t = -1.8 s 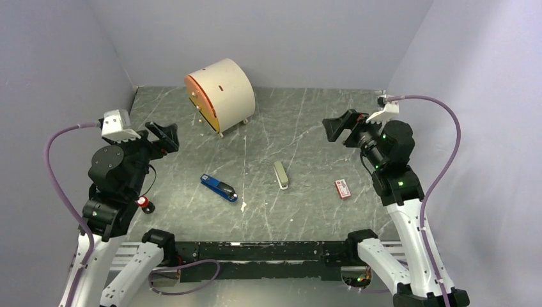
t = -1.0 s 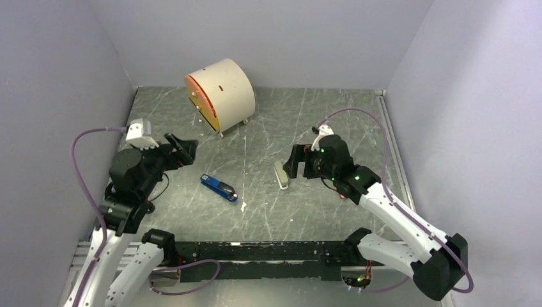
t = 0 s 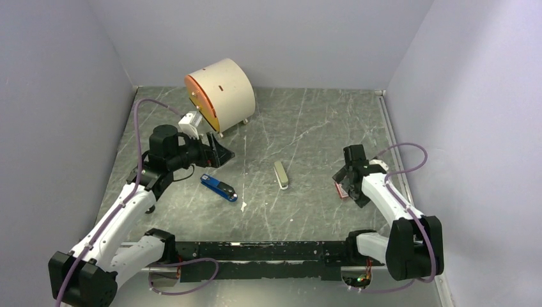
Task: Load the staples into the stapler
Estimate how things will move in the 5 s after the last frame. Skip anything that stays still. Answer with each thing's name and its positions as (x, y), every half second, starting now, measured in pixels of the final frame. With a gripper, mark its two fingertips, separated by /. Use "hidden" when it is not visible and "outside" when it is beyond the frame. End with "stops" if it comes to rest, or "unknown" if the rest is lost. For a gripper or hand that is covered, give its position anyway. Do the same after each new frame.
red and white staple box: (342, 188) (342, 188) (341, 187) (331, 181) (319, 174) (312, 170) stops
beige stapler: (281, 175) (281, 175) (281, 175) (281, 175) (281, 175) (281, 175) (281, 175) (279, 176) (271, 176) (257, 174) (246, 172)
robot's left gripper: (217, 152)/(234, 154) (216, 153)/(233, 155) (213, 154)/(231, 156) (214, 154)/(232, 156) (215, 154)/(232, 155) (214, 154)/(233, 156) (214, 155)/(232, 157) (213, 156)/(232, 157) (210, 155)/(229, 157) (207, 151)/(227, 153) (207, 147)/(227, 148)
robot's right gripper: (341, 183)/(357, 201) (336, 180)/(349, 200) (336, 178)/(351, 195) (334, 179)/(348, 190) (305, 168)/(323, 174) (302, 159)/(324, 162) (277, 168)/(297, 165) (269, 177)/(283, 173) (260, 176)/(268, 174) (236, 169)/(252, 167) (272, 144)/(291, 139)

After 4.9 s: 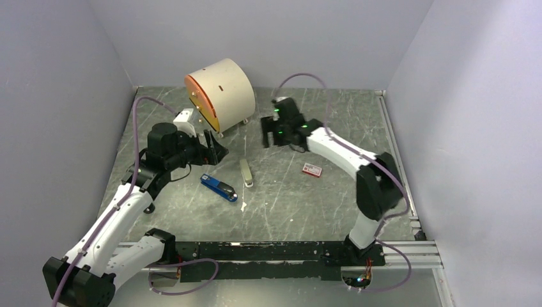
red and white staple box: (312, 170) (312, 170) (312, 170) (312, 170) (311, 170) (311, 170) hidden hidden hidden (297, 170) (297, 170)
robot's left gripper: (208, 149)/(227, 150) (203, 138)/(224, 141) (207, 141)/(228, 144) (216, 141)/(235, 145) (228, 142)/(244, 145) (246, 150)/(258, 150) (263, 159)/(269, 157) (274, 165)/(284, 162) (285, 167)/(291, 166) (290, 167)/(293, 167) (293, 168)/(295, 168)
robot's right gripper: (263, 144)/(282, 140) (299, 156)/(315, 144) (304, 176)/(315, 162) (304, 178)/(314, 166) (308, 177)/(315, 168) (307, 175)/(312, 169) (297, 174)/(302, 168) stops

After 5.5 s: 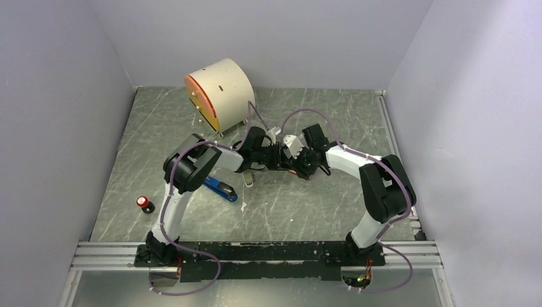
red and white staple box: (296, 170) (296, 170) (291, 168) (284, 166) (278, 167) (277, 167) (277, 167) (277, 167) (277, 167) (276, 166) (273, 163)
small tray of staples: hidden (301, 171) (296, 169) (289, 166) (284, 167) (283, 167) (283, 167) (283, 167) (284, 167) (293, 166) (307, 163)
robot's left gripper: (294, 171)/(296, 170) (292, 172)/(295, 171) (285, 167)/(297, 167) (278, 167)/(289, 166) (272, 167)/(286, 163) (271, 167)/(280, 165) (271, 167)/(280, 165) (271, 168)/(278, 166) (270, 168)/(277, 166) (269, 167)/(276, 166) (266, 164)/(278, 162)
robot's right gripper: (298, 176)/(303, 169) (298, 176)/(309, 162) (301, 140)/(322, 135) (306, 165)/(317, 168) (295, 166)/(310, 170) (285, 163)/(294, 164) (287, 166)/(298, 167) (294, 167)/(297, 167) (296, 166)/(296, 166) (303, 164)/(303, 164) (319, 164)/(319, 164)

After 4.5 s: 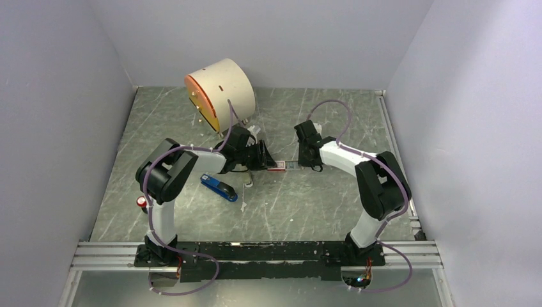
red and white staple box: (276, 165) (273, 163) (268, 161) (266, 160) (266, 160) (265, 155) (263, 147) (263, 145) (263, 144) hidden hidden
small tray of staples: (294, 165) (308, 163) (309, 163) hidden hidden hidden (310, 164) hidden hidden hidden hidden
robot's left gripper: (269, 167)/(276, 166) (266, 164)/(279, 161) (258, 161)/(276, 160) (253, 155)/(271, 154) (235, 134)/(254, 133) (214, 147)/(237, 145) (209, 152)/(233, 150) (207, 151)/(229, 149) (201, 165)/(220, 156) (205, 164)/(226, 156) (209, 161)/(231, 154)
robot's right gripper: (305, 164)/(305, 164) (320, 164)/(320, 164) (317, 160)/(325, 161) (299, 162)/(304, 163) (270, 171)/(276, 173) (260, 162)/(266, 165) (258, 147)/(264, 151) (256, 151)/(272, 152) (249, 169)/(263, 162) (245, 178)/(253, 174) (247, 176)/(253, 172)

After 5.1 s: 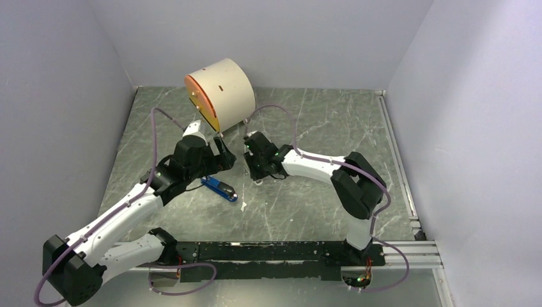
beige stapler: (254, 172) (261, 174) (269, 175) (276, 176) (276, 177) (275, 177) (274, 177) (274, 177) (275, 177) (276, 176) (277, 173)
robot's left gripper: (214, 162)/(235, 157) (232, 167)/(249, 164) (237, 168)/(253, 166) (246, 173)/(258, 172) (256, 183)/(266, 182) (266, 187)/(274, 186) (270, 190)/(276, 190) stops
robot's right gripper: (253, 176)/(259, 173) (273, 180)/(281, 179) (275, 184)/(286, 183) (276, 184)/(283, 183) (278, 180)/(285, 180) (279, 179)/(286, 181) (277, 180)/(283, 182) (277, 181)/(283, 183) (277, 182)/(283, 184) (280, 177)/(286, 179) (283, 152)/(289, 153)

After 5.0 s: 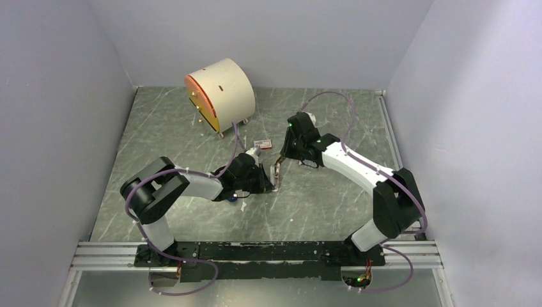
robot's left gripper: (272, 189)/(273, 188) (273, 188)/(275, 188) (272, 188)/(277, 187) (271, 188)/(277, 187) (269, 187)/(274, 186) (250, 184)/(258, 184) (228, 156)/(242, 155) (191, 152)/(212, 149) (182, 167)/(202, 162) (178, 185)/(193, 177) (209, 199)/(223, 194)
robot's right gripper: (283, 153)/(289, 154) (278, 145)/(285, 146) (274, 145)/(281, 146) (273, 160)/(282, 160) (273, 159)/(283, 159) (280, 160)/(289, 160) (273, 163)/(283, 162) (235, 178)/(250, 169) (222, 198)/(235, 188) (227, 193)/(235, 187) (240, 188)/(247, 186)

